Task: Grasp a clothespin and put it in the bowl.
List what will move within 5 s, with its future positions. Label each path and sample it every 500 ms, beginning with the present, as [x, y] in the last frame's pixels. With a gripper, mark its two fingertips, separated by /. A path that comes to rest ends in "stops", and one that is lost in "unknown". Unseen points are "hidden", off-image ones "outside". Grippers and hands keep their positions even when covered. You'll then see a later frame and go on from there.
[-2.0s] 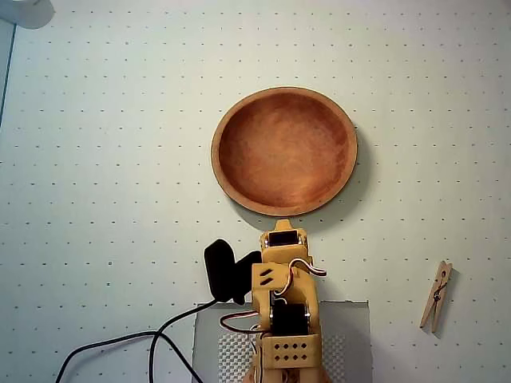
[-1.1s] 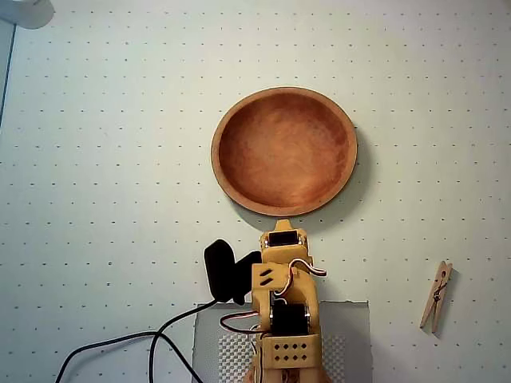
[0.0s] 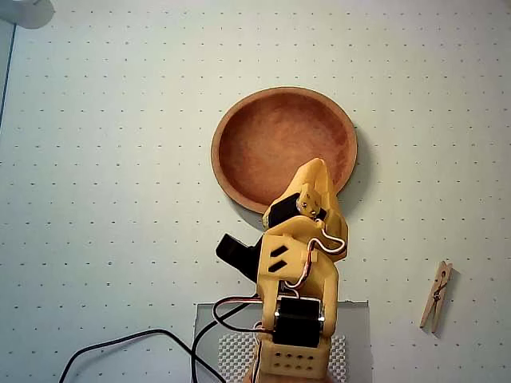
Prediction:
gripper: [319, 154]/[319, 154] [324, 211]/[324, 211] [362, 233]/[362, 233] [407, 259]/[407, 259] [423, 285]/[423, 285] [427, 291]/[427, 291] [445, 257]/[445, 257] [454, 252]/[444, 248] [438, 279]/[406, 265] [450, 302]/[418, 282] [464, 307]/[423, 279]

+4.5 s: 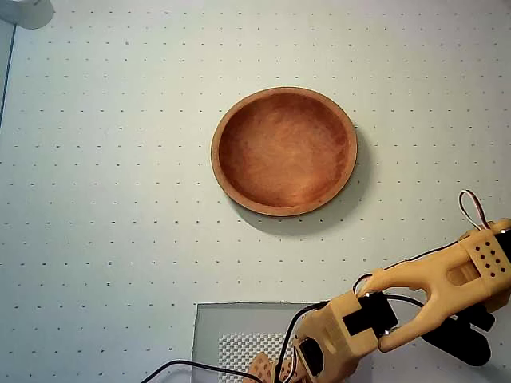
gripper: [450, 302]/[418, 282] [464, 307]/[423, 279] [470, 291]/[427, 269] [483, 293]/[440, 270] [464, 292]/[424, 271] [463, 283]/[422, 264] [463, 284]/[423, 263] [460, 285]/[421, 265] [456, 288]/[431, 275] [456, 288]/[446, 283] [456, 288]/[447, 283]

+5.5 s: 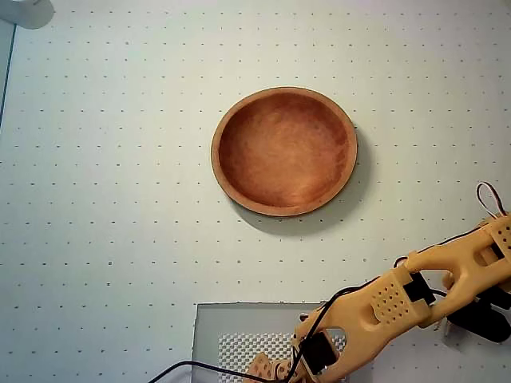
wooden clothespin: [448, 298] hidden hidden hidden [259, 180] hidden hidden hidden hidden hidden hidden
gripper: [467, 285]/[458, 280] [481, 239]/[470, 236] [414, 192]/[402, 192] [310, 157]/[298, 158] [267, 164]/[255, 165] [274, 161]/[263, 161] [303, 150]/[293, 149] [309, 160]/[299, 159] [303, 154]/[293, 153] [301, 139]/[291, 138] [295, 146]/[277, 146]

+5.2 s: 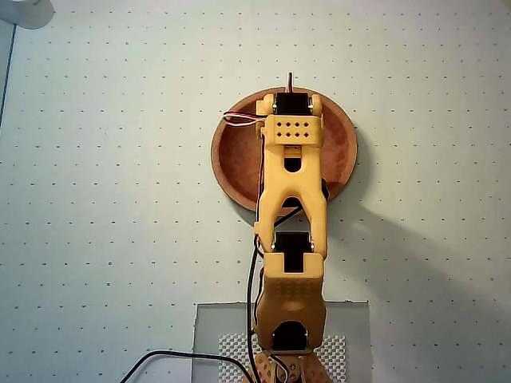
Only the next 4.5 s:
gripper: [295, 146]/[275, 146] [297, 135]/[276, 134] [290, 152]/[290, 152] [279, 126]/[279, 125] [302, 155]/[302, 155] [304, 175]/[304, 175] [289, 195]/[289, 195] [286, 211]/[286, 211] stops

